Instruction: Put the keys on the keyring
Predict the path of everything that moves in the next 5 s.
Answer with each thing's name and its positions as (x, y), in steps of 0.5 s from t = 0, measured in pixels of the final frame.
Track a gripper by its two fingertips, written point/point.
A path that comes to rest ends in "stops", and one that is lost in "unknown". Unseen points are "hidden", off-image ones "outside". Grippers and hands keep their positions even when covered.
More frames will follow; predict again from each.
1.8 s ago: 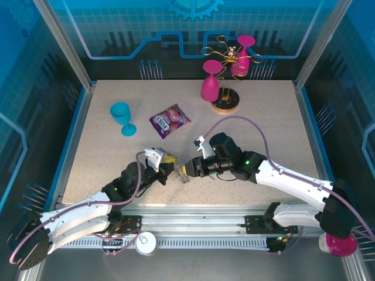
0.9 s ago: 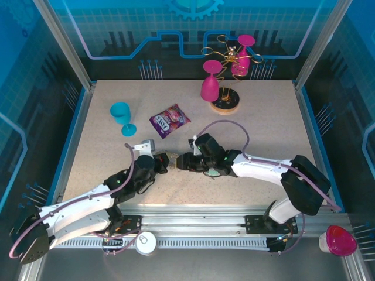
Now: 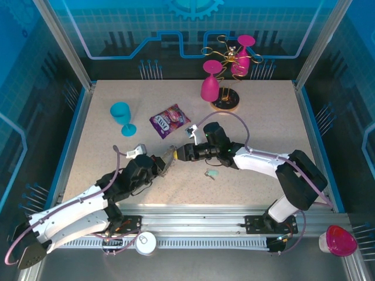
robot's left gripper: (163, 161)/(163, 161) (164, 164)/(164, 164) (164, 164)/(164, 164) (164, 164)/(164, 164) (164, 164)/(164, 164) (165, 164)/(165, 164) (165, 164)/(165, 164) (165, 164)/(165, 164) (165, 164)/(165, 164) (165, 164)/(165, 164) (153, 170)/(161, 161)
robot's right gripper: (175, 155)/(179, 155) (171, 154)/(174, 154) (170, 153)/(172, 153) (170, 155)/(171, 155) (171, 157)/(173, 157) (174, 172)/(178, 170) (171, 170)/(176, 170) (170, 165)/(175, 165) (170, 164)/(172, 164) (171, 164)/(172, 163) (178, 157)/(178, 157)

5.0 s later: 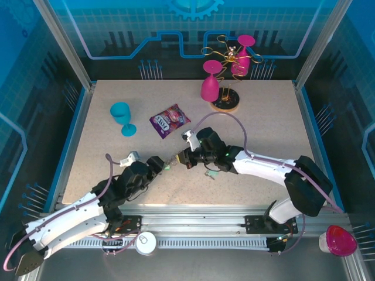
large metal keyring: (172, 160) (178, 158) (182, 166) (185, 176) (183, 171) (183, 175) stops
key with green tag: (167, 168) (176, 169) (178, 173) (179, 178) (186, 180) (181, 181) (183, 184) stops
robot's left gripper: (153, 170)/(161, 161) (154, 153)/(162, 156) (172, 157)/(175, 161) (176, 158)/(179, 163) (179, 161)/(181, 166) (180, 164)/(182, 168) (181, 168)/(181, 169) stops
robot's right gripper: (178, 156)/(178, 156) (184, 151)/(184, 151) (183, 155)/(183, 155) (181, 161)/(181, 161) (181, 165)/(181, 164) (181, 167)/(181, 167) (181, 168)/(181, 167) (187, 170)/(186, 163) (188, 169)/(187, 163) (185, 170)/(185, 165) (184, 167)/(184, 167)

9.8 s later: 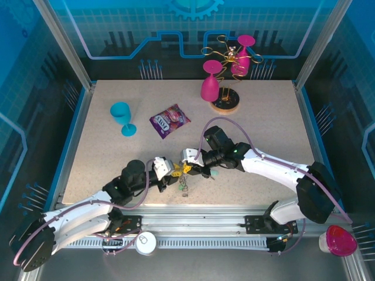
key with pale teal tag: (212, 174) (212, 174) (212, 174) (212, 174) (212, 174) (212, 174) (212, 174) (197, 166) (193, 176) (189, 176) (184, 176)
robot's right gripper: (184, 171)/(184, 171) (184, 171)/(184, 166) (200, 156)/(204, 152) (209, 168)/(216, 168) (207, 171)/(212, 170) (208, 171)/(211, 170) (209, 171)/(209, 171) (202, 165)/(202, 165) (194, 173)/(194, 173) (185, 172)/(185, 171) (185, 173)/(185, 172)

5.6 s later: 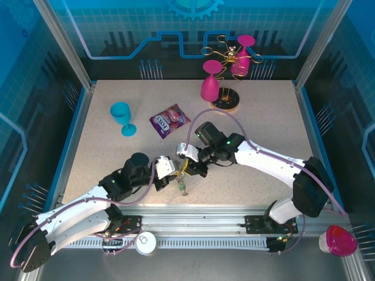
robot's right gripper: (184, 171)/(184, 171) (183, 171)/(183, 171) (183, 170)/(183, 170) (183, 166)/(183, 166) (192, 170)/(192, 169) (188, 170)/(188, 170) (190, 169)/(190, 169) (187, 172)/(187, 171) (186, 170)/(186, 170) (184, 167)/(184, 167) (185, 166)/(186, 166)

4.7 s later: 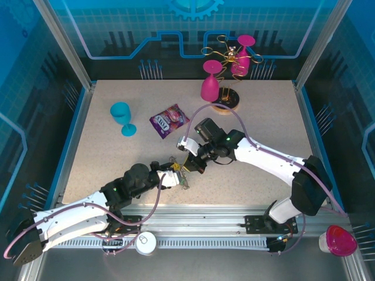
robot's left gripper: (179, 166)/(179, 166) (179, 166)/(179, 166) (180, 167)/(180, 167) (177, 165)/(177, 165) (174, 163)/(174, 163) (172, 164)/(172, 165) (170, 162)/(170, 162) (173, 163)/(173, 163) stops

